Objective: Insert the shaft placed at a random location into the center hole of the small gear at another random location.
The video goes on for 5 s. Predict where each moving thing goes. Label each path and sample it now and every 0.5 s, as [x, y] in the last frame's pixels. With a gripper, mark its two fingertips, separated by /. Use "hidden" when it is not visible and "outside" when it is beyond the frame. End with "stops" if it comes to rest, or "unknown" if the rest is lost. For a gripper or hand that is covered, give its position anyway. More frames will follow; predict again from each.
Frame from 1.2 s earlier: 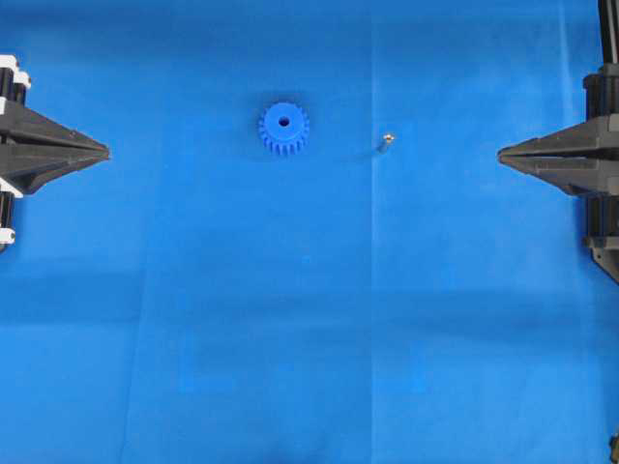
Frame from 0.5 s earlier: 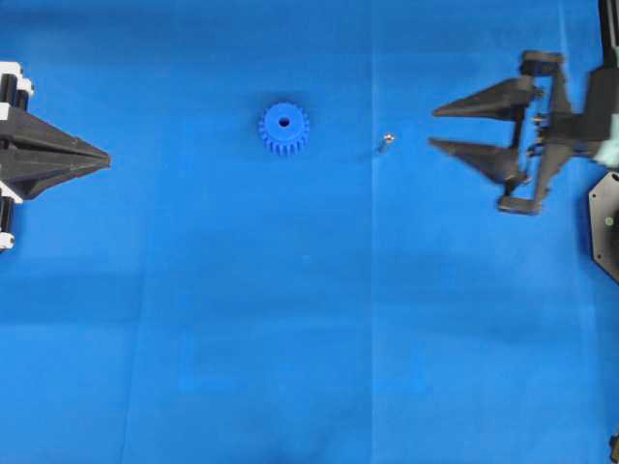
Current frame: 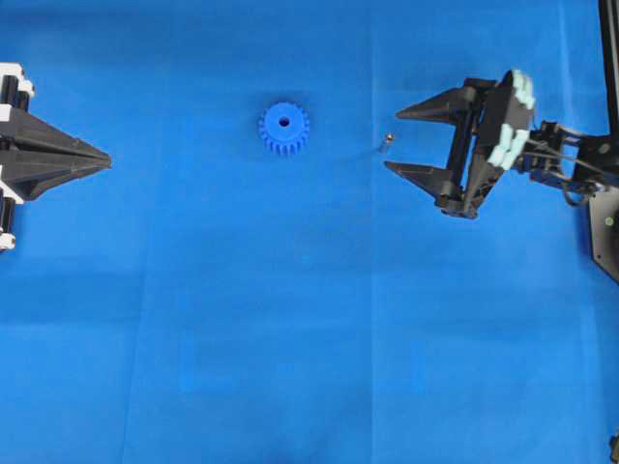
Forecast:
small metal shaft: [386, 142] [386, 141] [386, 139] [386, 137] [375, 127] [340, 115] [309, 110] [292, 108] [279, 106] stops
robot's right gripper: [386, 160]/[402, 114] [375, 157]/[393, 116] [383, 135]/[385, 131] [382, 132]/[385, 128] [385, 125]/[388, 120] [330, 109]/[332, 104] [272, 96]/[275, 91] [273, 98]/[275, 93] [271, 101]/[274, 96] [270, 94]/[272, 89] [268, 94]/[271, 89]

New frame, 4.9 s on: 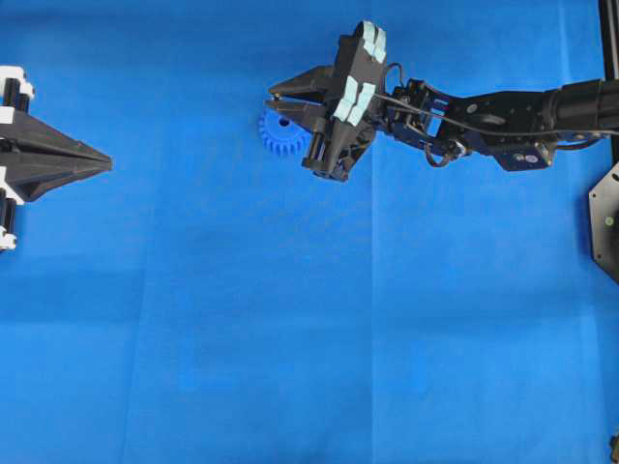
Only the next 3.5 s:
small metal shaft: [277, 102] [277, 107] [277, 107] [278, 109] [280, 113] [283, 119] stops
robot's right gripper: [268, 94]/[270, 89] [272, 106]/[274, 101] [271, 98]/[273, 93] [269, 101]/[272, 96] [272, 108]/[275, 103] [276, 114]/[278, 110] [277, 118]/[279, 113] [265, 137]/[288, 95]

